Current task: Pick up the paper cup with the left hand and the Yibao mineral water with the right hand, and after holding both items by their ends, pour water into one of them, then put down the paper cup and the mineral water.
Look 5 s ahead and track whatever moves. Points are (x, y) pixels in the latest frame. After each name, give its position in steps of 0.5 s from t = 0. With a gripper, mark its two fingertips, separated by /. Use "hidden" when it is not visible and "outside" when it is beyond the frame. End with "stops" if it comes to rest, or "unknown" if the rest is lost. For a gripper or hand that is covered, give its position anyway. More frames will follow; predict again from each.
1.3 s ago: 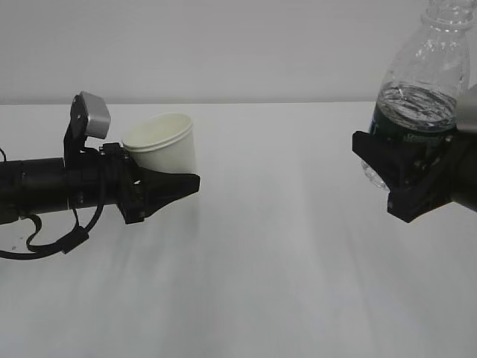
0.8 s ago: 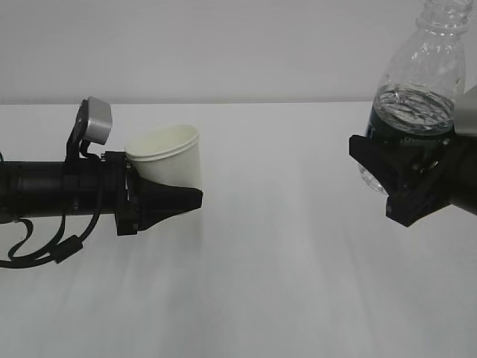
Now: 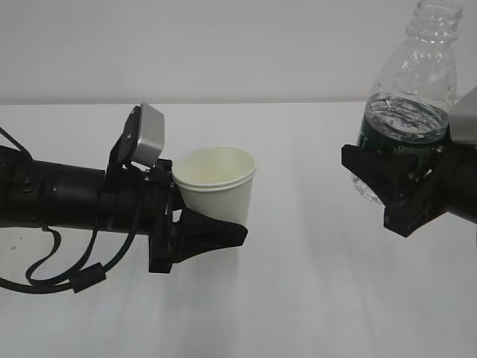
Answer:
white paper cup: (215, 194) (227, 203) (239, 212) (251, 220) (252, 220) (252, 221) (251, 220) (250, 216) (252, 217) (256, 220) (258, 220)
clear water bottle with green label: (406, 110) (402, 113) (397, 116) (392, 119) (387, 130) (368, 135) (353, 136) (349, 132) (347, 133) (346, 135) (345, 137)
robot's left gripper: (232, 201)/(240, 229) (258, 223)/(264, 257) (267, 230)/(273, 266) (268, 229)/(274, 265) (270, 229)/(276, 264) (271, 228)/(276, 264) (267, 230)/(273, 265) (264, 222)/(272, 255) (266, 223)/(274, 257) (272, 227)/(279, 262) (274, 227)/(281, 262)
robot's right gripper: (346, 156)/(375, 134) (345, 170)/(372, 146) (346, 176)/(372, 150) (347, 165)/(372, 138) (347, 176)/(370, 146) (338, 183)/(359, 153) (329, 180)/(346, 150) (326, 174)/(342, 141) (326, 177)/(341, 143) stops

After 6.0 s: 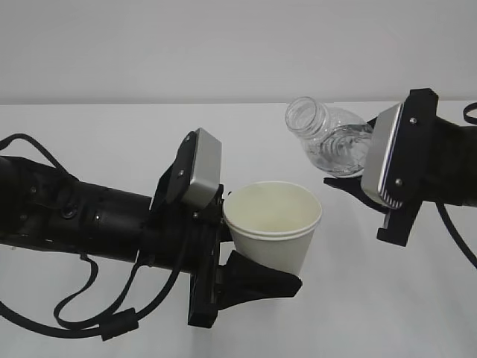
robot's left gripper: (287, 241)/(294, 279) (285, 234)/(294, 271) (285, 234)/(294, 271) (285, 235)/(293, 272) (285, 240)/(292, 279) (286, 242)/(293, 281) (287, 249)/(292, 290) stops
robot's right gripper: (330, 179)/(339, 142) (331, 177)/(338, 139) (329, 162)/(336, 123) (330, 162)/(335, 123) (331, 162)/(334, 123) (333, 163)/(333, 124) (335, 163)/(334, 125) (336, 163)/(334, 125) (336, 153)/(334, 114) (336, 148)/(333, 110) (337, 148)/(332, 110)

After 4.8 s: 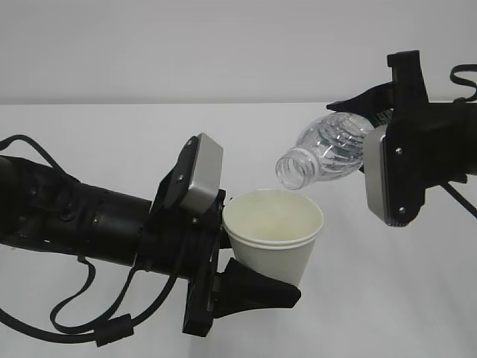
clear water bottle with green label: (338, 142) (339, 144) (340, 145) (339, 138) (338, 137) (338, 136) (338, 131) (338, 128) stops
robot's left gripper: (288, 249)/(293, 290) (288, 249)/(293, 289) (288, 249)/(293, 289) (287, 244)/(293, 283) (285, 242)/(292, 280) stops
robot's right gripper: (337, 148)/(332, 110) (337, 148)/(332, 110) (337, 147)/(332, 110) (337, 138)/(331, 101) (337, 138)/(331, 101) (337, 138)/(331, 101) (336, 129)/(330, 91) (336, 128)/(330, 91) (336, 128)/(330, 91) (336, 128)/(330, 91) (335, 123)/(329, 86)

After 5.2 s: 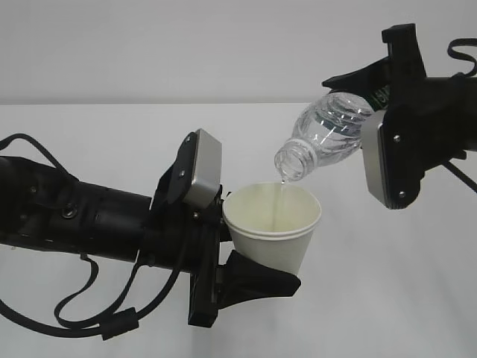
white paper cup: (271, 236) (271, 232) (271, 230) (271, 229) (271, 228) (271, 227) (271, 222) stops
clear water bottle with green label: (337, 124) (337, 124) (337, 124) (337, 124) (337, 124) (337, 122) (336, 117) stops
robot's left gripper: (285, 240)/(292, 279) (286, 237)/(293, 275) (286, 235)/(294, 272) (286, 234)/(294, 272) (286, 234)/(294, 271) (286, 234)/(294, 271) (285, 227)/(294, 264) stops
robot's right gripper: (335, 123)/(329, 86) (335, 123)/(329, 86) (335, 123)/(329, 86) (335, 123)/(329, 86) (335, 123)/(329, 86) (335, 124)/(329, 86) (335, 119)/(329, 82) (334, 113)/(329, 75) stops

